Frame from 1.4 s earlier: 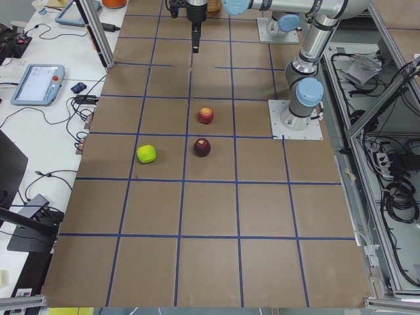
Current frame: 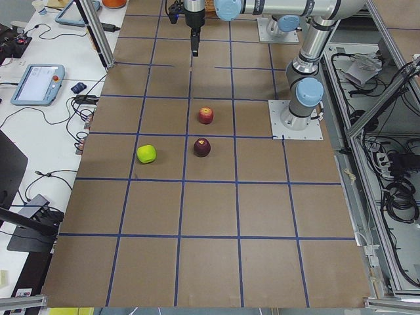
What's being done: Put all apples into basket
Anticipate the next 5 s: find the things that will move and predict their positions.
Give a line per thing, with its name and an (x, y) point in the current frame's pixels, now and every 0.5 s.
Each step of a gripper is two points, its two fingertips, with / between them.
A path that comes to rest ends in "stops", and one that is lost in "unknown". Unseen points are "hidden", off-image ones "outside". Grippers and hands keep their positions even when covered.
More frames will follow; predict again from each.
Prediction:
red-yellow apple: (205, 116) (205, 116) (205, 116) (205, 116) (205, 116) (205, 116) (196, 93) (186, 69) (184, 66) (182, 64) hidden
robot's left gripper: (196, 56)/(197, 43) (200, 81)/(201, 68) (202, 100)/(203, 86) (206, 111)/(206, 97) (205, 119)/(205, 105) (205, 123)/(204, 111) (195, 105)/(194, 94) (185, 74)/(184, 63) (184, 67)/(183, 57) (178, 68)/(177, 54) (176, 97)/(176, 84)
robot's right gripper: outside outside outside outside outside outside outside outside outside outside (183, 25)/(184, 17)

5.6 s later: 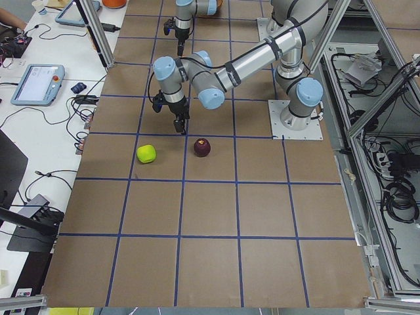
dark red apple: (202, 147) (202, 147) (196, 130) (189, 110) (185, 88) (185, 64) stops
robot's left gripper: (185, 134)/(188, 119) (199, 151)/(201, 135) (202, 153)/(204, 138) (194, 134)/(196, 121) (184, 80)/(184, 68) (186, 67)/(185, 56) (186, 66)/(184, 55) (174, 67)/(173, 53) (161, 112)/(163, 98) (150, 147)/(156, 130) (150, 164)/(155, 147)
robot's right gripper: (180, 61)/(182, 53) (181, 68)/(182, 59) (174, 46)/(176, 39) (184, 10)/(185, 4) outside outside outside (191, 14)/(192, 6) (178, 40)/(182, 33) (176, 58)/(179, 50) (179, 67)/(182, 58)

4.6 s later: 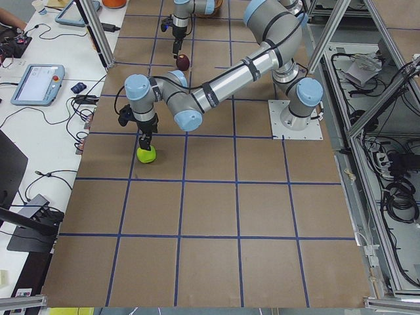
dark red apple: (183, 62) (183, 62) (184, 55) (184, 28) hidden hidden hidden hidden hidden hidden hidden
green apple: (146, 154) (146, 154) (146, 154) (146, 154) (145, 141) (144, 126) (162, 97) (184, 65) (187, 63) stops
robot's left gripper: (149, 150)/(155, 133) (150, 165)/(155, 148) (150, 163)/(153, 145) (147, 163)/(149, 145) (146, 166)/(147, 149) (144, 139)/(146, 125) (169, 95)/(169, 83) (188, 69)/(188, 59) (188, 67)/(189, 57) (179, 60)/(180, 48) (187, 49)/(189, 35)
robot's right gripper: (176, 59)/(180, 51) (179, 67)/(182, 59) (180, 68)/(182, 61) (179, 39)/(182, 33) (189, 6)/(189, 1) (201, 0)/outside (204, 3)/outside outside (190, 12)/(192, 4) (185, 31)/(190, 24) (182, 53)/(186, 45)

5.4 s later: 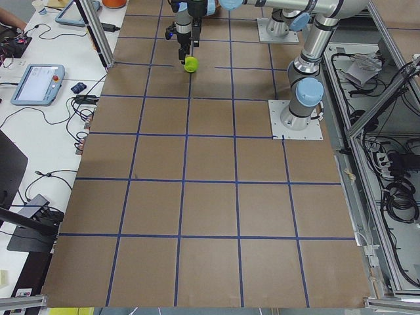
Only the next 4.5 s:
green apple: (190, 64) (190, 64) (188, 48) (185, 32) hidden hidden hidden (210, 3) stops
robot's right gripper: (184, 65)/(188, 56) (187, 71)/(190, 61) (187, 69)/(189, 61) (184, 36)/(185, 29) (194, 6)/(194, 0) (202, 4)/outside (202, 3)/outside outside outside outside

